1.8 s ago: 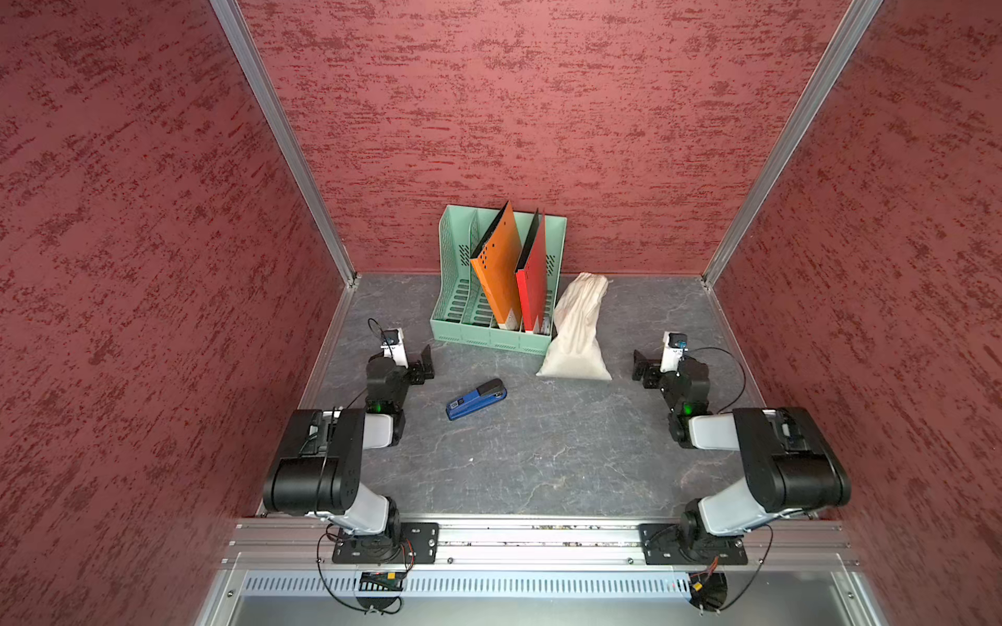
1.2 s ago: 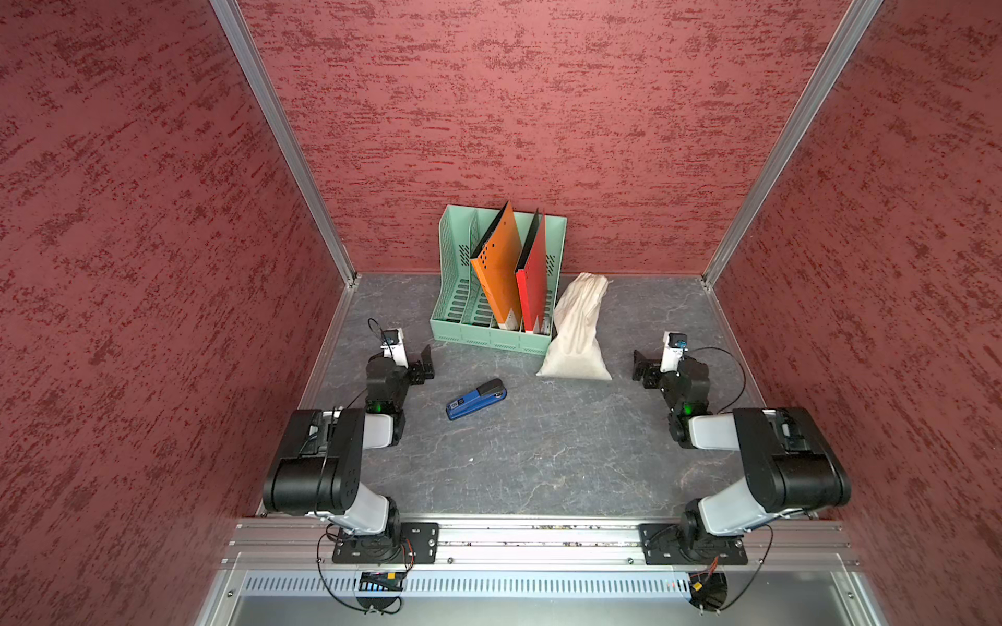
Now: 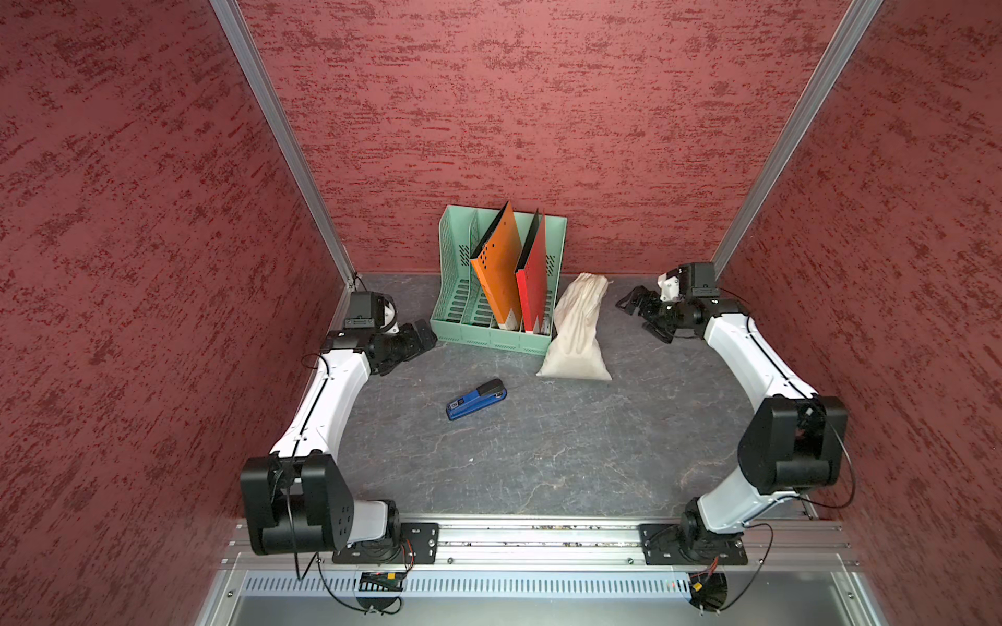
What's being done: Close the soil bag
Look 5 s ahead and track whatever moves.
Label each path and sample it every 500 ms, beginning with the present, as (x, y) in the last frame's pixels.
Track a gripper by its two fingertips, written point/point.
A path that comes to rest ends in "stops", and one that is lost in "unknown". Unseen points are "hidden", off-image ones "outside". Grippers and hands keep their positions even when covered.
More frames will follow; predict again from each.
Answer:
cream cloth drawstring bag: (576, 332) (576, 332) (576, 332) (576, 332) (576, 333) (576, 333) (577, 329) (577, 311) (582, 319) (581, 339) (561, 361)
robot's left gripper: (404, 357)/(436, 339) (426, 359)/(458, 342) (436, 363)/(471, 351) (440, 367)/(475, 356) (439, 367)/(474, 357) (440, 369)/(474, 358) (441, 364)/(474, 352) (443, 364)/(474, 351) stops
robot's right gripper: (618, 304)/(642, 325) (610, 291)/(630, 315) (603, 274)/(622, 296) (601, 279)/(620, 301) (599, 279)/(614, 297) (601, 288)/(601, 288) (597, 274)/(597, 274) (592, 270)/(592, 270) (604, 270)/(604, 270) (596, 298)/(597, 298) (576, 321)/(576, 321)

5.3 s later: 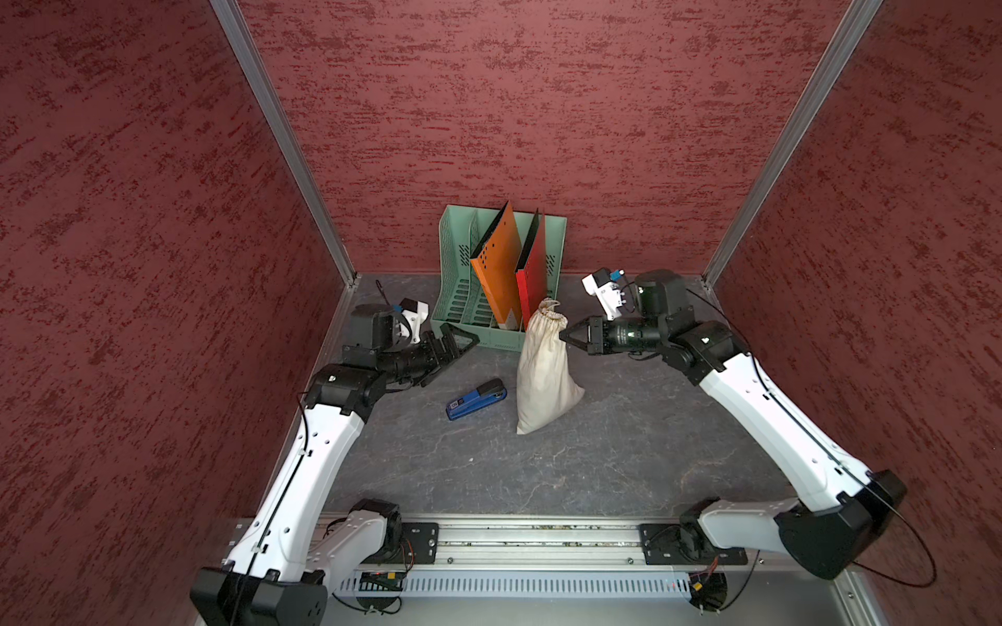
robot's left gripper: (454, 360)/(478, 340) (487, 355)/(512, 333) (517, 344)/(534, 331) (520, 350)/(536, 338) (512, 355)/(529, 342) (524, 365)/(541, 354) (524, 359)/(536, 351) (533, 357)/(534, 356) stops
robot's right gripper: (560, 336)/(560, 336) (551, 360)/(552, 360) (551, 367)/(551, 367) (552, 372)/(552, 372) (552, 372)/(553, 372) (555, 371)/(555, 371) (557, 377)/(558, 376) (555, 377)/(570, 372) (548, 357)/(563, 352) (547, 356)/(561, 351) (554, 360)/(566, 356)

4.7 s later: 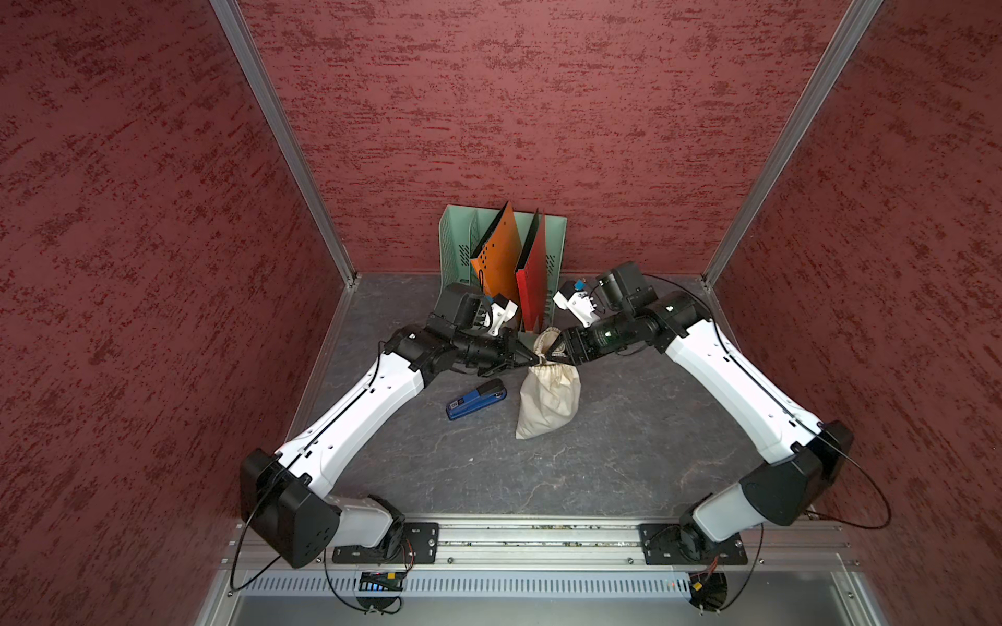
robot's left gripper: (537, 362)/(538, 361) (534, 364)/(535, 363) (533, 364)/(534, 364) (533, 365)/(534, 364) (534, 362)/(537, 361) (521, 346)/(555, 339) (522, 366)/(542, 366) (529, 364)/(530, 364) (537, 365)/(538, 365) stops
robot's right gripper: (546, 358)/(561, 353) (569, 362)/(582, 358) (576, 352)/(603, 351) (557, 348)/(585, 349) (573, 359)/(573, 359) (570, 350)/(571, 350) (571, 354)/(572, 354) (572, 353)/(573, 353) (564, 343)/(575, 340) (570, 338)/(573, 337) (574, 330)/(574, 330)

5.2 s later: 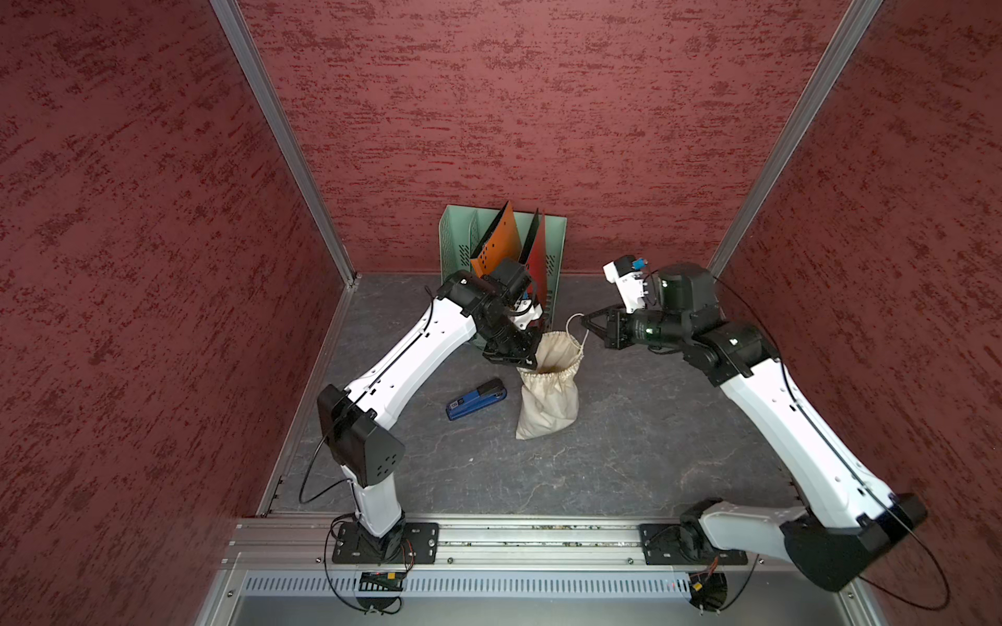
robot's left gripper: (534, 367)/(535, 367) (522, 350)/(523, 350) (520, 351)/(534, 350) (528, 353)/(529, 353) (529, 342)/(530, 342) (529, 351)/(537, 350) (523, 340)/(536, 339) (533, 339)/(547, 339) (544, 341)/(545, 341) (531, 341)/(532, 341) (532, 338)/(533, 338)
robot's right gripper: (581, 321)/(582, 321) (608, 310)/(608, 310) (608, 303)/(608, 303) (605, 300)/(605, 300) (610, 299)/(611, 298) (605, 305)/(606, 304) (611, 310)/(611, 310) (612, 315)/(612, 314) (615, 320)/(616, 319) (610, 295)/(610, 294) (591, 281)/(591, 281)

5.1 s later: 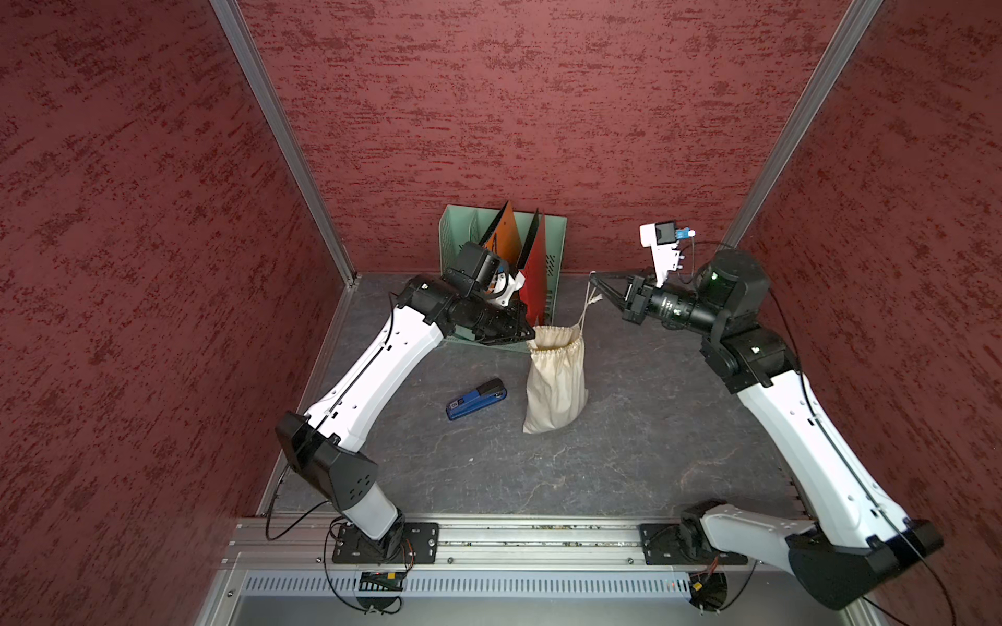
robot's left gripper: (533, 336)/(534, 336) (537, 333)/(538, 333) (517, 327)/(545, 323) (524, 297)/(555, 301) (537, 296)/(564, 306) (569, 306)/(588, 333) (587, 307)/(601, 330) (594, 319)/(598, 325) (595, 321)/(598, 326) (593, 328)/(594, 329) (588, 329)/(589, 330)

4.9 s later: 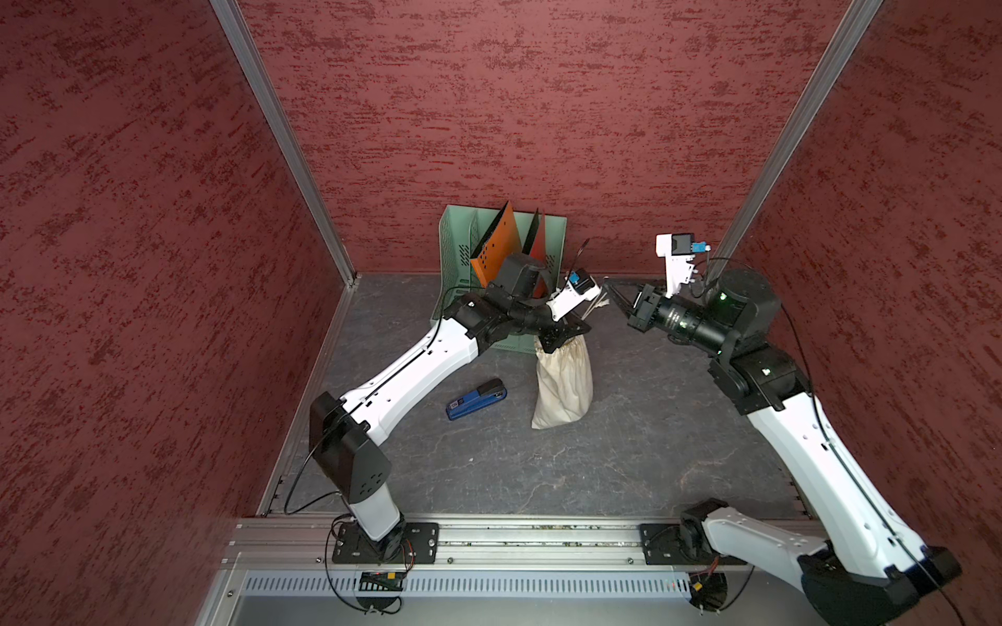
cream cloth drawstring bag: (562, 377) (562, 377) (560, 378) (558, 379) (553, 379) (549, 381) (546, 384) (543, 388) (540, 389) stops
robot's left gripper: (588, 329)/(589, 331) (586, 329)/(587, 332) (580, 328)/(583, 333) (575, 327)/(577, 331) (568, 323)/(570, 327) (563, 325)/(565, 329) (560, 337)/(562, 342) (556, 340)/(557, 343) (551, 337)/(552, 339) (546, 332)/(548, 335) (542, 332)/(544, 335)
robot's right gripper: (604, 281)/(604, 281) (608, 279)/(608, 279) (613, 266)/(614, 266) (616, 261)/(617, 261) (615, 256)/(615, 256) (617, 250)/(618, 250) (623, 247)/(623, 247) (629, 250)/(630, 250) (637, 257)/(637, 257) stops

